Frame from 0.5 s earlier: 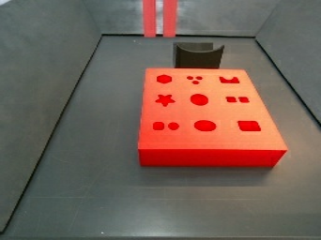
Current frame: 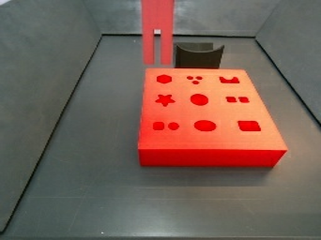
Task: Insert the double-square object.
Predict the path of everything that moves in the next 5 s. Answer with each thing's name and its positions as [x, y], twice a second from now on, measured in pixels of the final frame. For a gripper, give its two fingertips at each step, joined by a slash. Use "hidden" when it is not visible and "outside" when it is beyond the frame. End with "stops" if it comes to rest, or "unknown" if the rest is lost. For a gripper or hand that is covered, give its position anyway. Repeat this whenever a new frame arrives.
red double-square peg: [158, 26] [179, 37] [200, 47] [217, 57] [227, 58] [238, 63] [250, 64] [251, 68] [252, 71] [249, 73] [247, 74]
robot gripper: outside outside [186, 30]/[218, 28] [203, 40]/[236, 39] [214, 43]/[246, 42] [227, 49]/[258, 48] [239, 50]/[270, 49] [241, 54]/[270, 53] [242, 57]/[271, 56] [239, 60]/[268, 59] [238, 61]/[266, 59]

